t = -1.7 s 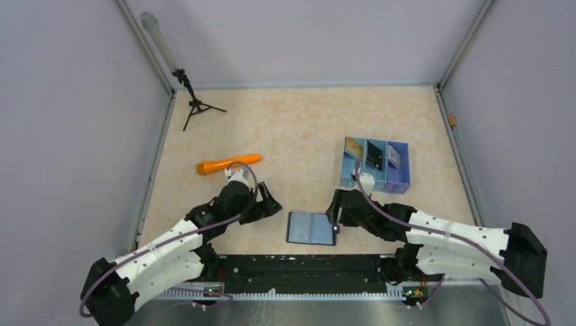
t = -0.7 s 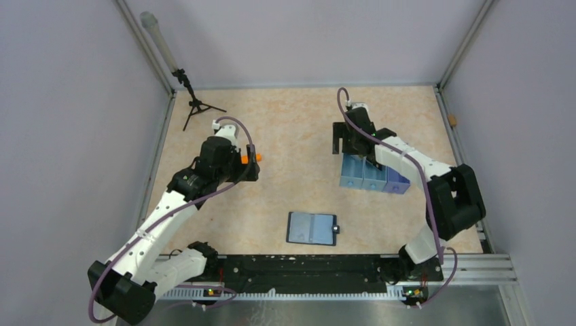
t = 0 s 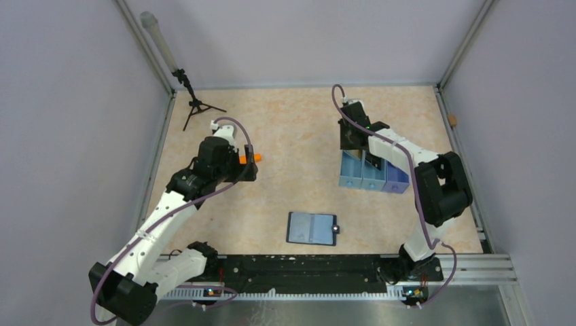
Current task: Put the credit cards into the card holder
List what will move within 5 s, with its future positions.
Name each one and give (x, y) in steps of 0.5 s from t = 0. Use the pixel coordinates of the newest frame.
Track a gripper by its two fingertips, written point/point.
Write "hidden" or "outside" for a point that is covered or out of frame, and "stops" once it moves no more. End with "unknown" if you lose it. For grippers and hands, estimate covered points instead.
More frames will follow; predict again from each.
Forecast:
gold credit card: (355, 149) (354, 148) (353, 148) (352, 148) (352, 148) (352, 148) (352, 148) (352, 148) (352, 148) (358, 155) (351, 168)
robot's left gripper: (229, 169)/(255, 169) (230, 169)/(256, 169) (230, 170)/(256, 170) (231, 170)/(257, 170) (231, 170)/(257, 171) (233, 170)/(258, 171) (233, 170)/(258, 171) (233, 170)/(258, 171) (233, 171)/(258, 171) (233, 171)/(258, 172) (244, 173)/(267, 175)
robot's right gripper: (343, 145)/(347, 145) (346, 143)/(346, 143) (349, 139)/(350, 139) (353, 138)/(353, 138) (356, 140)/(356, 140) (353, 162)/(354, 161) (352, 161)/(353, 161) (355, 159)/(355, 159) (354, 169)/(357, 169) (360, 171)/(360, 171) (371, 154)/(371, 154)

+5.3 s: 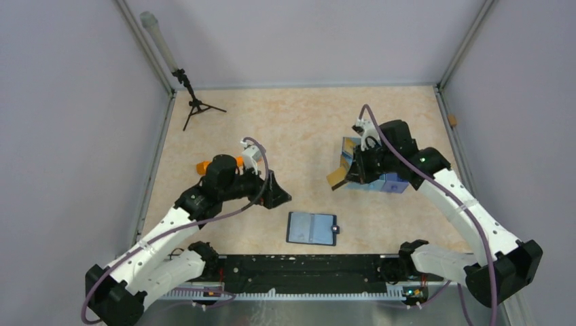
gold credit card: (337, 178) (326, 205) (315, 231) (308, 220) (301, 205) (303, 207) (310, 215) (316, 223) (317, 228) stops
robot's left gripper: (274, 189)/(290, 196) (292, 215)/(305, 222) (309, 239)/(309, 239) (305, 224)/(305, 224) (301, 211)/(301, 211) (302, 211)/(302, 211) (284, 222)/(298, 219) (281, 229)/(293, 227) stops
robot's right gripper: (345, 178)/(345, 178) (328, 220)/(328, 220) (322, 225)/(322, 224) (313, 213)/(321, 210) (306, 206)/(308, 204) (302, 203)/(302, 203) (315, 215)/(315, 215) (321, 226)/(321, 226) (319, 229)/(319, 229) stops

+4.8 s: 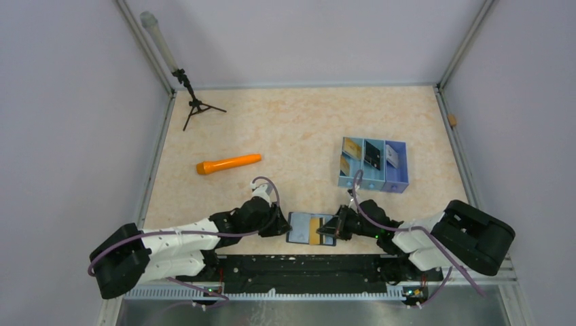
gold credit card: (317, 231) (315, 231) (312, 228) (310, 225) (309, 224) (309, 224) (308, 225) (305, 229) (300, 233) stops
robot's left gripper: (282, 228)/(291, 228) (283, 229)/(291, 228) (284, 229)/(291, 228) (285, 229)/(290, 228) (285, 229)/(289, 229) (284, 229)/(288, 229) (283, 229)/(288, 228) (290, 229)/(294, 229) (288, 229)/(293, 229) (269, 209)/(291, 207) (249, 175)/(273, 175)
robot's right gripper: (317, 230)/(317, 230) (316, 230)/(316, 230) (312, 227)/(312, 227) (311, 224)/(311, 224) (305, 225)/(305, 225) (298, 222)/(304, 225) (307, 222)/(319, 223) (304, 223)/(311, 224) (298, 226)/(307, 228) (310, 178)/(331, 178) (329, 163)/(346, 161)

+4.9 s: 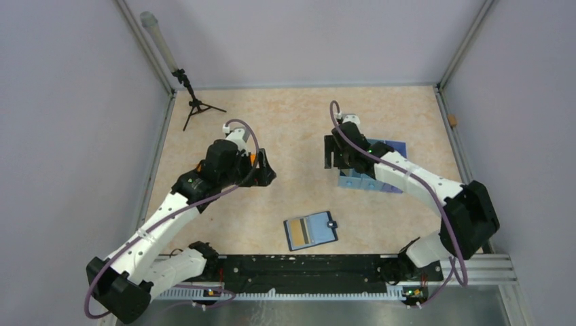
gold credit card: (346, 166) (346, 166) hidden hidden (319, 187) (309, 214) (300, 223) (296, 227) (298, 229) (300, 230) (303, 231)
robot's left gripper: (250, 175)/(274, 175) (246, 178)/(270, 179) (245, 177)/(269, 178) (252, 179)/(274, 182) (287, 194)/(301, 206) (302, 216)/(307, 223) (302, 227)/(302, 227) (300, 230)/(300, 230) (302, 230)/(302, 230) (304, 232)/(304, 232) (308, 233)/(308, 233)
robot's right gripper: (328, 161)/(347, 160) (335, 164)/(343, 163) (341, 163)/(342, 163) (353, 153)/(353, 153) (330, 178)/(330, 178) (315, 209)/(315, 209) (312, 208)/(320, 202) (327, 219)/(342, 216) (327, 221)/(338, 220) (333, 222)/(337, 222) (335, 222)/(338, 222)

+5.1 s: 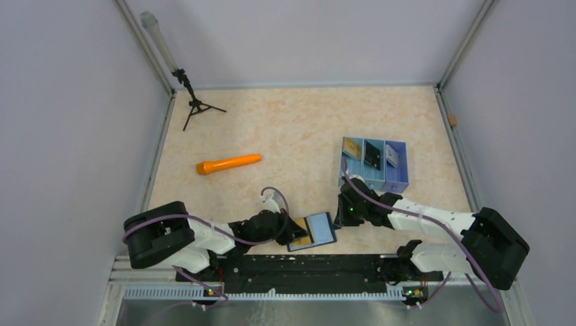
gold credit card: (303, 231) (304, 233) (305, 235) (306, 236) (307, 237) (308, 236) (309, 236) (310, 235) (310, 234) (314, 233) (319, 231)
robot's left gripper: (309, 233)/(309, 233) (308, 234)/(308, 234) (310, 236)/(310, 236) (313, 238)/(313, 238) (314, 239)/(314, 239) (316, 238)/(317, 238) (311, 236)/(320, 232) (303, 234)/(317, 229) (302, 237)/(316, 234) (309, 237)/(323, 234) (314, 232)/(326, 231)

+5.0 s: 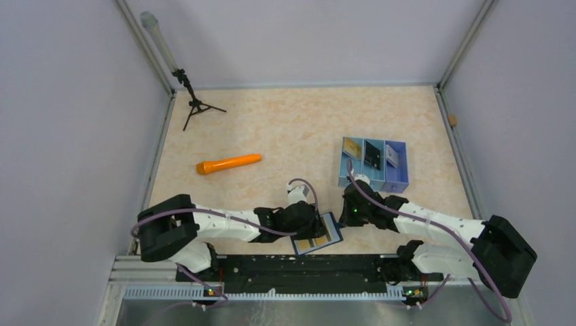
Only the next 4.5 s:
gold credit card: (320, 231) (323, 231) (315, 232) (314, 233) (313, 233) (315, 233) (313, 233) stops
robot's left gripper: (314, 232)/(327, 231) (318, 230)/(330, 229) (310, 225)/(326, 224) (306, 228)/(323, 226) (305, 230)/(322, 228) (308, 230)/(326, 229) (306, 230)/(324, 228) (301, 232)/(318, 229) (296, 234)/(313, 230) (289, 233)/(308, 229)

